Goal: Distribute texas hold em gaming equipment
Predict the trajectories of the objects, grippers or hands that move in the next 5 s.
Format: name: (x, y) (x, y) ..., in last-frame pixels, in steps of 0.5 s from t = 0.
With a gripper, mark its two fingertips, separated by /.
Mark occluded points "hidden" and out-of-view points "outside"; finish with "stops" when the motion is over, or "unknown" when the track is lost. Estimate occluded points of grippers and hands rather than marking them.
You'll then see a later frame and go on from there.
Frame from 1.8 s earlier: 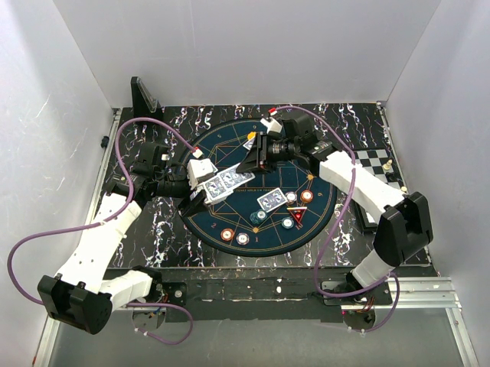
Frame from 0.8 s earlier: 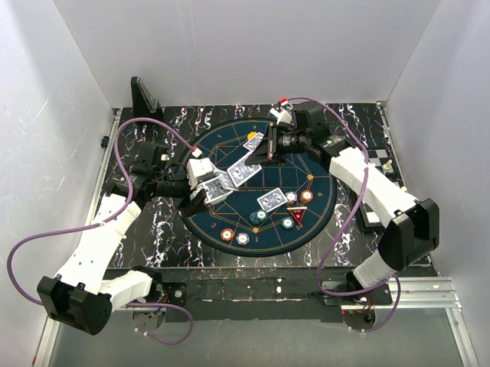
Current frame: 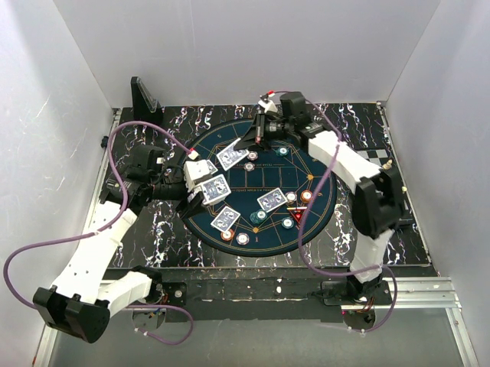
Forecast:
blue-backed playing card: (233, 154) (210, 160) (208, 164) (206, 168) (204, 170) hidden hidden hidden (204, 170) stops
blue-backed playing card: (214, 188) (214, 190) (213, 191) (213, 192) (213, 191) (214, 190) (214, 188) (216, 185) (218, 181) (221, 179) (224, 179)
robot's right gripper: (234, 148)/(234, 148) (213, 154)/(213, 154) (204, 159)/(214, 166) (223, 152)/(238, 160) (240, 181)/(255, 190) (228, 174)/(239, 181) (211, 183)/(223, 189) (208, 189)/(218, 194) (218, 181)/(227, 186) (225, 178)/(232, 182) (227, 171)/(232, 173)

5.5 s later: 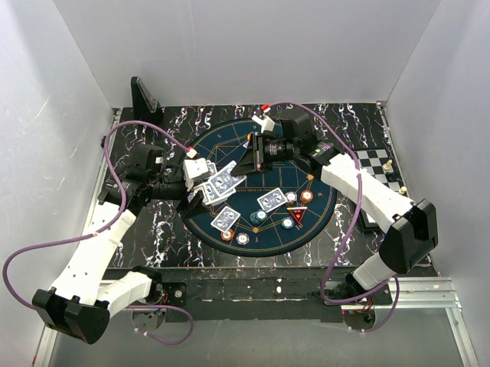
blue-backed playing card: (227, 178) (233, 170) (252, 130) (255, 132) (255, 137) (255, 141) (255, 141) (255, 141) (255, 141) (255, 141) hidden
robot's right gripper: (231, 172)/(233, 173) (236, 164)/(236, 164) (258, 125)/(258, 125) (263, 136)/(263, 136) (264, 134)/(271, 140) (269, 130)/(284, 143) (228, 174)/(240, 179) (214, 194)/(225, 198) (216, 192)/(225, 195) (223, 184)/(230, 187) (220, 176)/(229, 181)

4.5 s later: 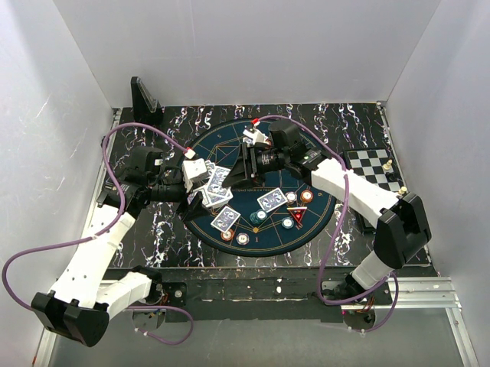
blue-backed playing card: (219, 181) (219, 181) (220, 177) (238, 171) (273, 196) (285, 205) (289, 210) stops
robot's right gripper: (223, 183)/(231, 187) (220, 176)/(228, 181) (224, 170)/(224, 171) (249, 154)/(249, 154) (284, 191)/(284, 191) (293, 200)/(293, 200) (296, 203)/(303, 208) (277, 164)/(293, 174) (225, 187)/(239, 190) (214, 191)/(228, 195) (213, 190)/(222, 195)

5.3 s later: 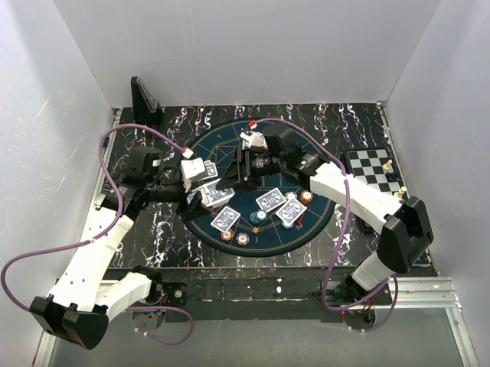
blue-backed playing card: (218, 191) (229, 185) (237, 177) (248, 159) (256, 151) hidden hidden hidden hidden hidden hidden
robot's right gripper: (217, 186)/(225, 190) (226, 182)/(231, 184) (239, 177)/(240, 178) (251, 152)/(251, 152) (256, 146)/(256, 146) (234, 152)/(234, 152) (233, 156)/(233, 156) (222, 177)/(222, 177) (229, 177)/(230, 176) (228, 177)/(236, 171) (224, 185)/(236, 176)

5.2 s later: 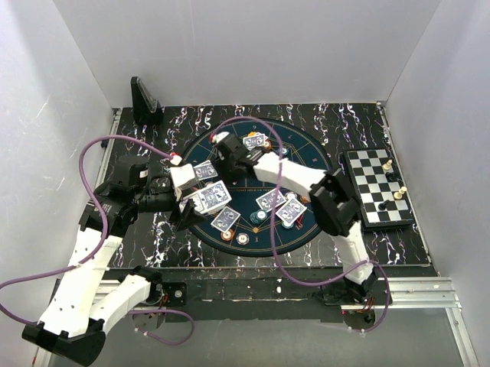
blue-backed playing card: (214, 196) (216, 192) (218, 188) (217, 189) (217, 190) (224, 188) (231, 182) (239, 166) (253, 142) hidden hidden
robot's right gripper: (226, 181)/(242, 172) (249, 154)/(267, 155) (234, 180)/(246, 182) (213, 192)/(226, 196) (212, 189)/(221, 193) (223, 184)/(229, 186) (232, 178)/(235, 179) (239, 163)/(239, 163) (253, 141)/(253, 141) (248, 158)/(248, 158) (244, 166)/(244, 166)

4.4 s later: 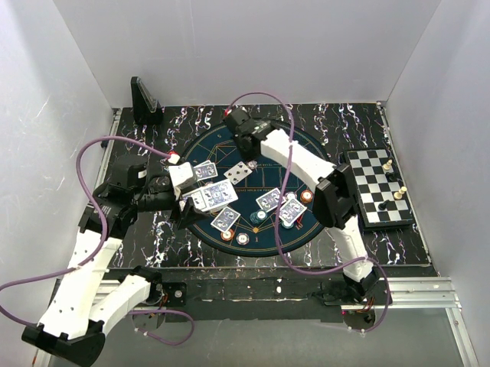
blue-backed playing card: (220, 193) (220, 194) (220, 194) (220, 194) (220, 192) (220, 191) (220, 188) (219, 185) (220, 186) (223, 184) (227, 181)
robot's left gripper: (203, 196)/(209, 215) (203, 197)/(209, 216) (203, 197)/(209, 216) (203, 197)/(209, 216) (202, 197)/(208, 216) (203, 196)/(209, 215) (204, 191)/(211, 209) stops
robot's right gripper: (252, 158)/(252, 158) (242, 166)/(242, 166) (241, 172)/(241, 172) (234, 184)/(242, 177) (225, 189)/(238, 180) (250, 149)/(271, 149) (237, 167)/(250, 174) (215, 184)/(229, 190) (215, 189)/(223, 193) (225, 182)/(230, 185) (228, 182)/(234, 185)

